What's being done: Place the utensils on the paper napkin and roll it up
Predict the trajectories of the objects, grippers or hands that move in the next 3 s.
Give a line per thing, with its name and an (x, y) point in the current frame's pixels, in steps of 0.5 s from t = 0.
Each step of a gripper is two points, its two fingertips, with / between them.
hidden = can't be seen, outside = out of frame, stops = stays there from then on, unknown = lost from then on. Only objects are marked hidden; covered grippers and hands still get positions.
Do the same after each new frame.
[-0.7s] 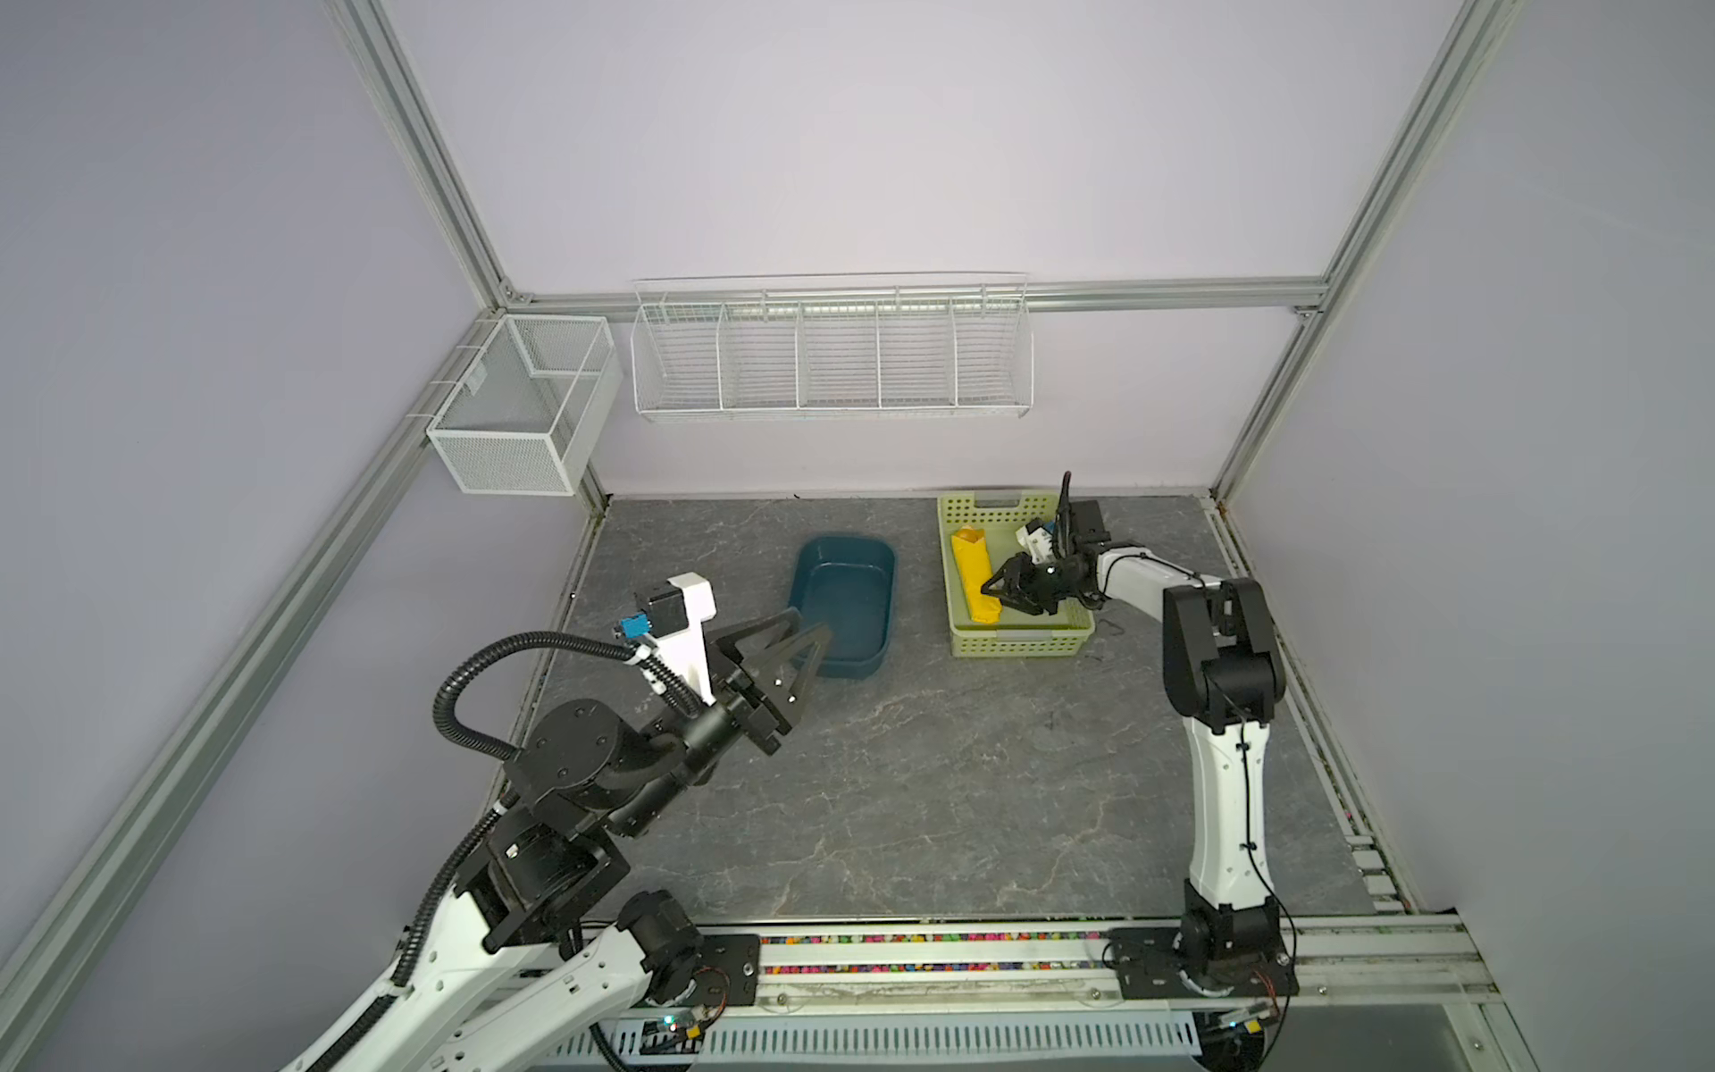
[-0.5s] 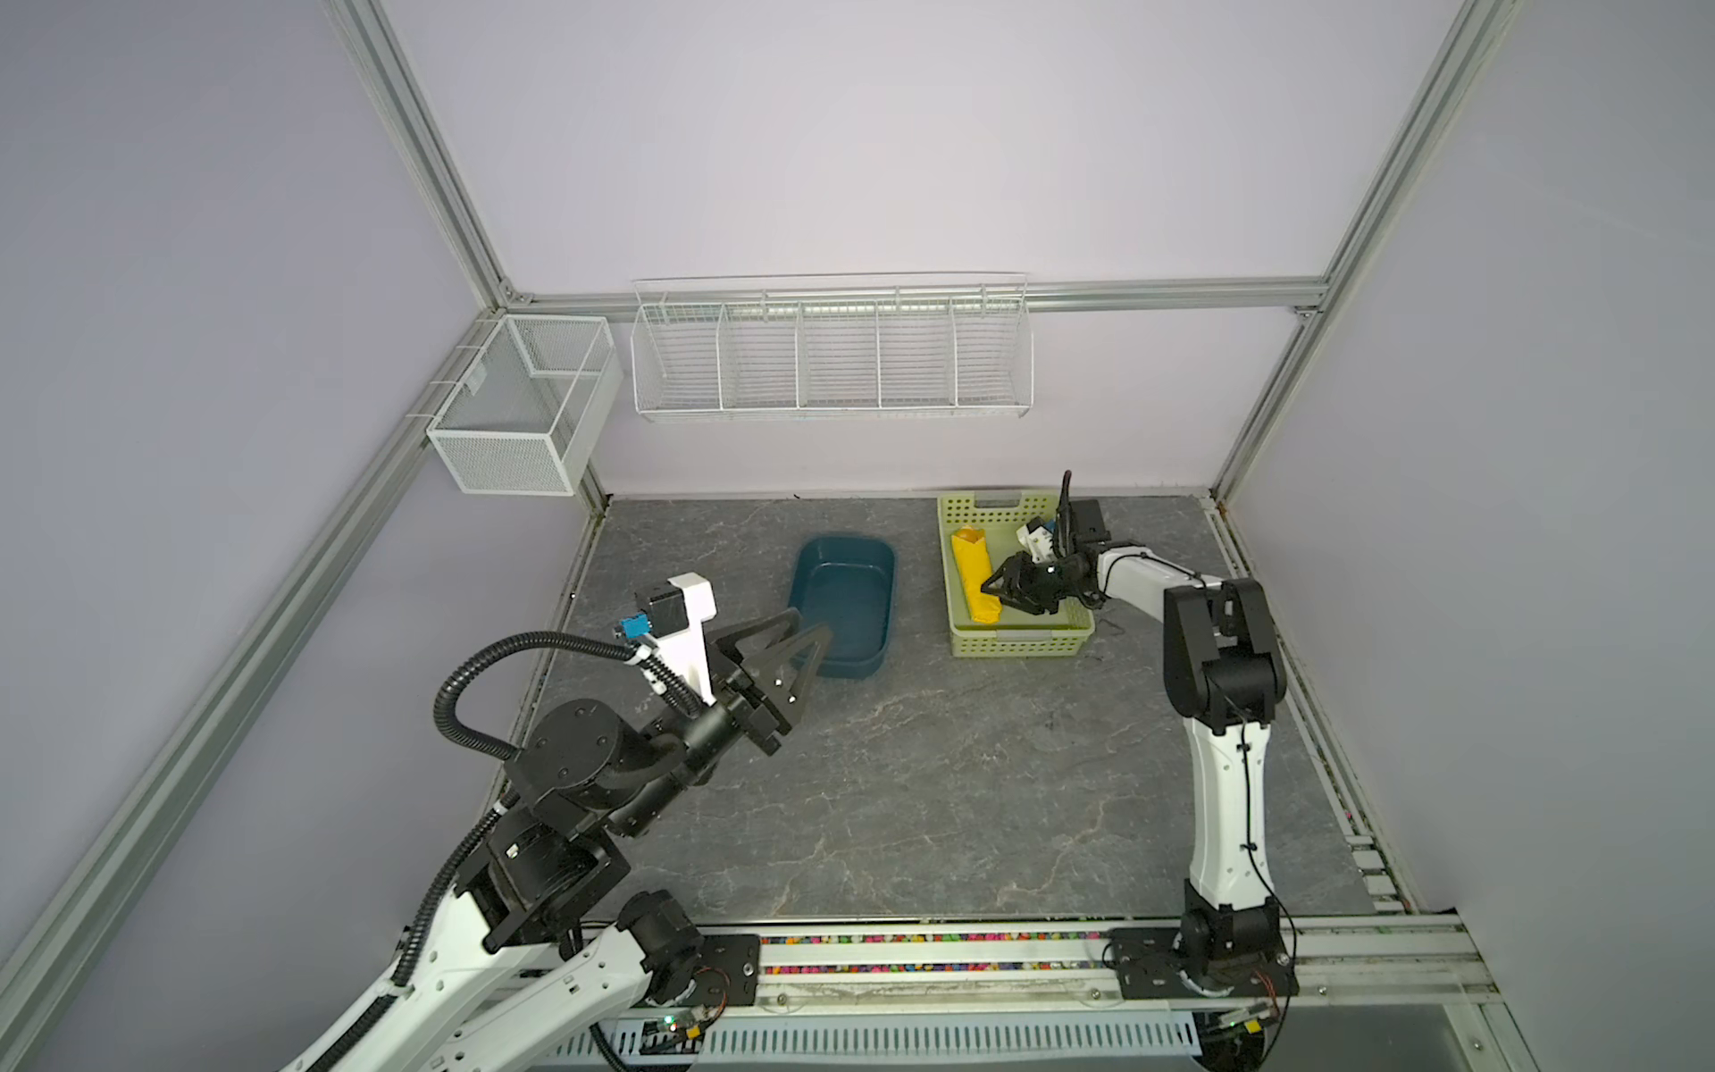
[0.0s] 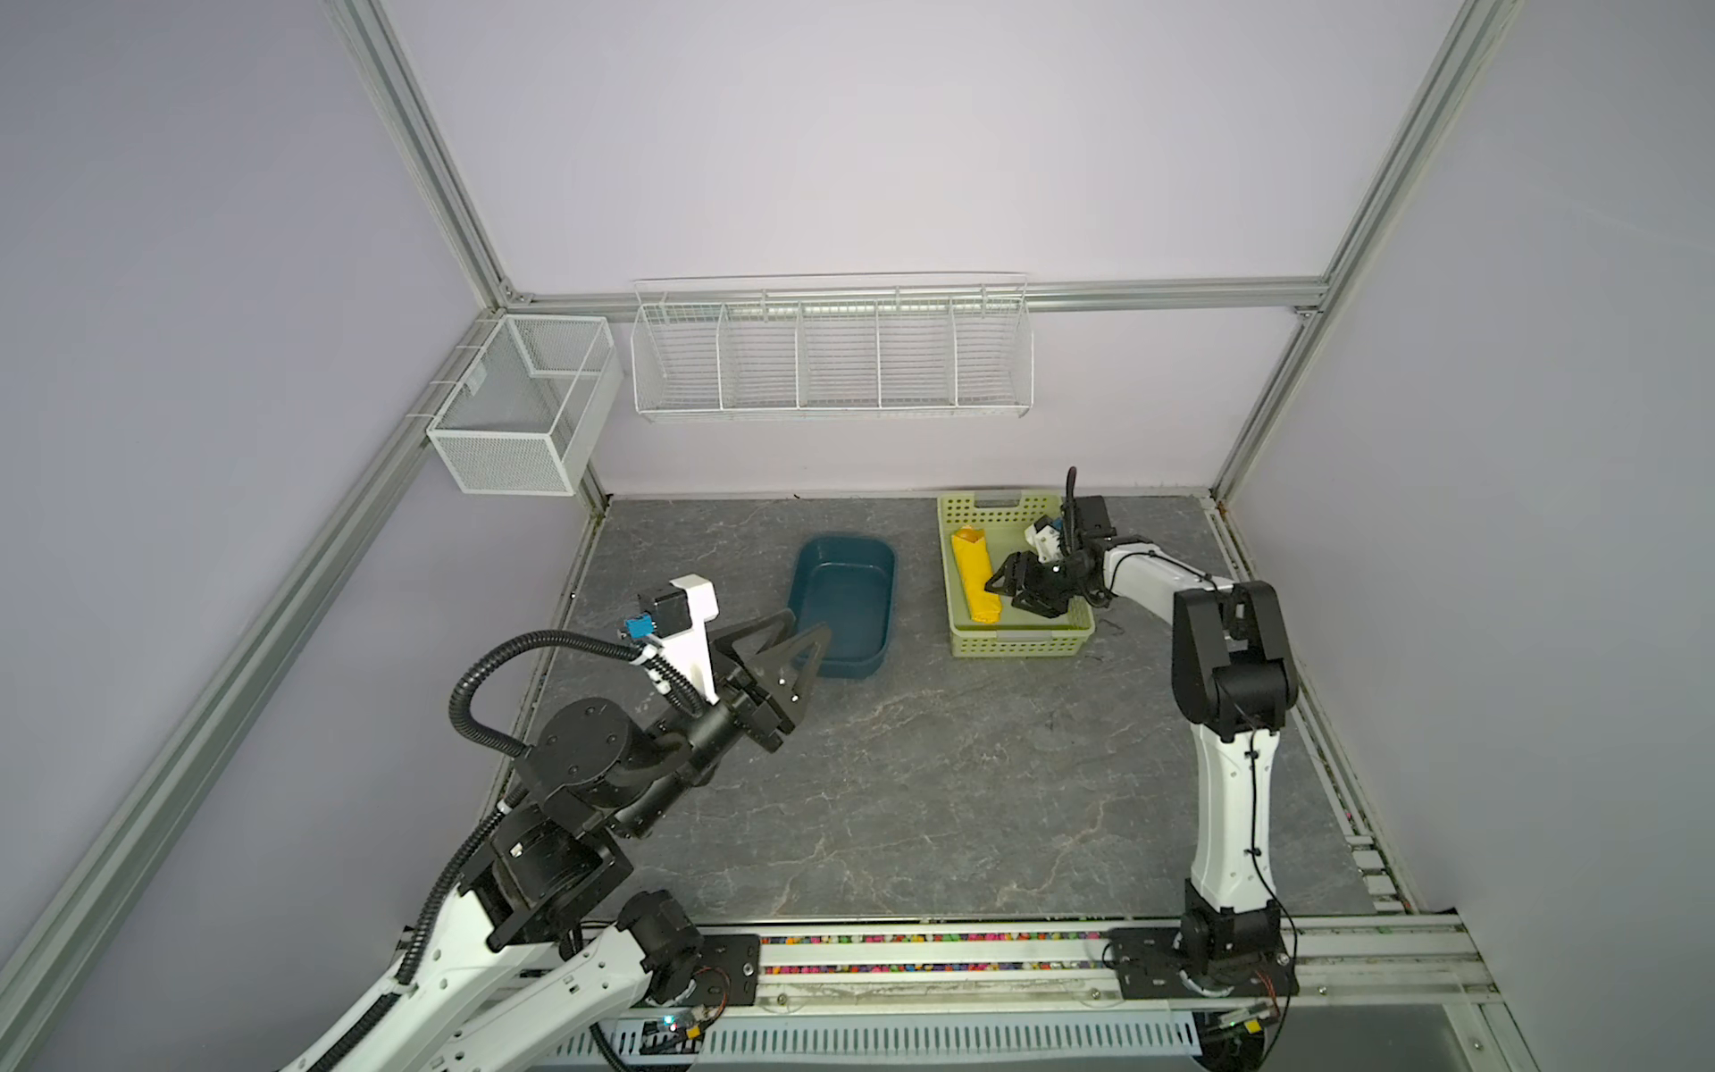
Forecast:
left gripper: (793, 616)/(828, 630) (761, 608)/(836, 622) (724, 615)/(782, 625) (684, 627)/(731, 632) stops
right gripper: (1010, 600)/(986, 584) (1037, 584)/(1000, 568) (1088, 612)/(1073, 591) (1120, 656)/(1121, 629) (1122, 684)/(1128, 654) (1116, 676)/(1124, 645) (1115, 673)/(1123, 641)

